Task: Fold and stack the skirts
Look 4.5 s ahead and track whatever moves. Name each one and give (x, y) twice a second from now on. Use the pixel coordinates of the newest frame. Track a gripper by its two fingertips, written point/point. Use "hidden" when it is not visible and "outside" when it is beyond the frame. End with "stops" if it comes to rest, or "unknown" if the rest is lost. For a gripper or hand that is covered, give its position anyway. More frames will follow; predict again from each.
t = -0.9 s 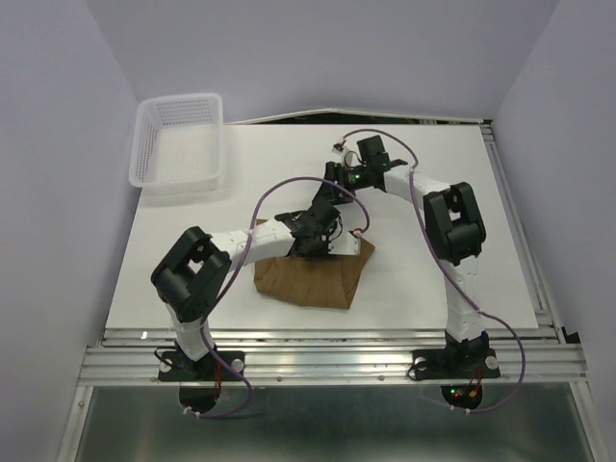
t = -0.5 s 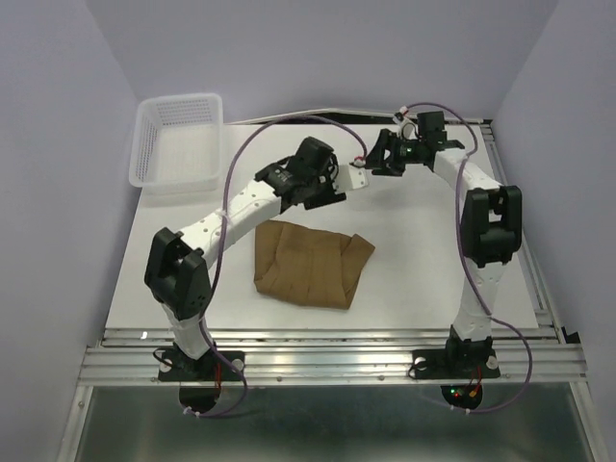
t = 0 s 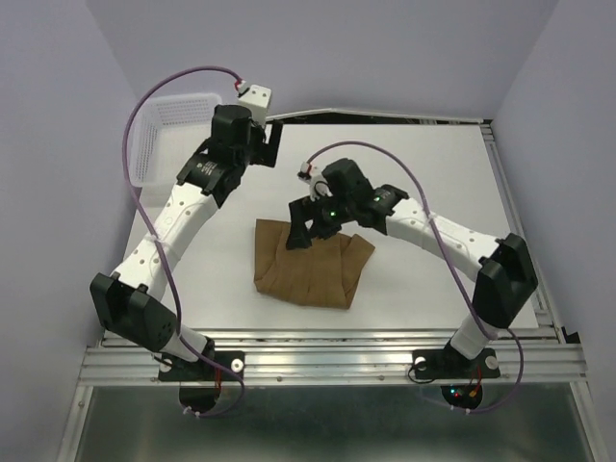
brown folded skirt: (311, 264) (331, 249) (366, 230) (391, 225) (416, 208) (442, 184) (442, 170) (443, 157) (443, 148) (443, 148)
robot's left gripper: (234, 136)/(270, 145) (197, 156)/(234, 156) (215, 160)/(249, 171) (220, 162)/(253, 174) (221, 164)/(254, 175) (225, 172)/(258, 183) (229, 178)/(260, 190) (232, 178)/(262, 189) (245, 170)/(274, 181) (243, 200)/(271, 211)
robot's right gripper: (289, 242)/(311, 232) (298, 269)/(319, 260) (383, 240)/(402, 222) (389, 214)/(414, 200) (385, 236)/(411, 233) (431, 193)/(457, 191) (431, 162)/(456, 158) (433, 158)/(460, 154) (437, 142)/(468, 136) (408, 246)/(434, 241)

